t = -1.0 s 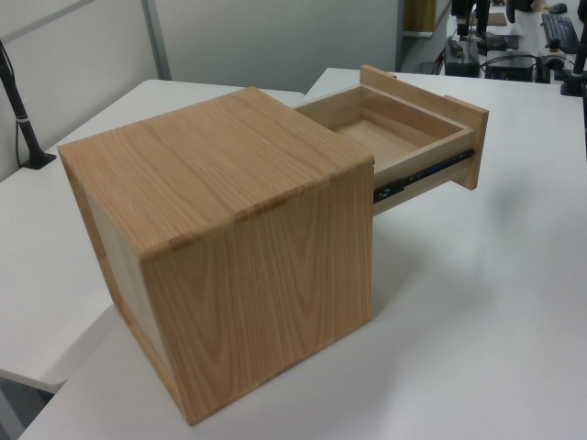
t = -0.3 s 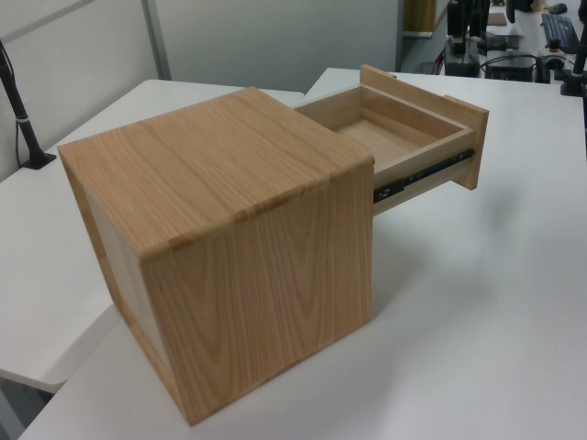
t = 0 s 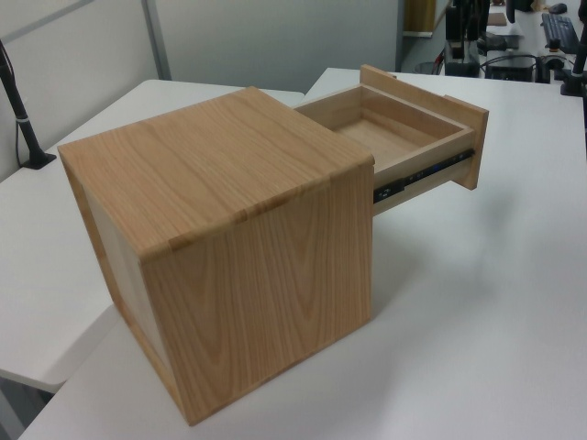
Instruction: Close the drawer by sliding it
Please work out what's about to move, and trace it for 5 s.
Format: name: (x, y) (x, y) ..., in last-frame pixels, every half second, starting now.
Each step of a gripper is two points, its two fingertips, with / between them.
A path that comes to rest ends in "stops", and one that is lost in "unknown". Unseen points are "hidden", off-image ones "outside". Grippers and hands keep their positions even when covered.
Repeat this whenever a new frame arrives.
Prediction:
wooden drawer: (386, 142) (386, 142) (386, 142) (382, 144) (361, 153) (321, 169) (282, 185) hidden hidden hidden hidden
gripper: (474, 40)/(460, 58) (460, 68)/(462, 77) (460, 83)/(462, 84) (449, 103)/(450, 104) (415, 127)/(415, 127) (386, 144)/(386, 144) (340, 166)/(340, 166) (330, 178)/(330, 178) (327, 175)/(327, 175) (372, 123)/(376, 125) (434, 75)/(434, 81)

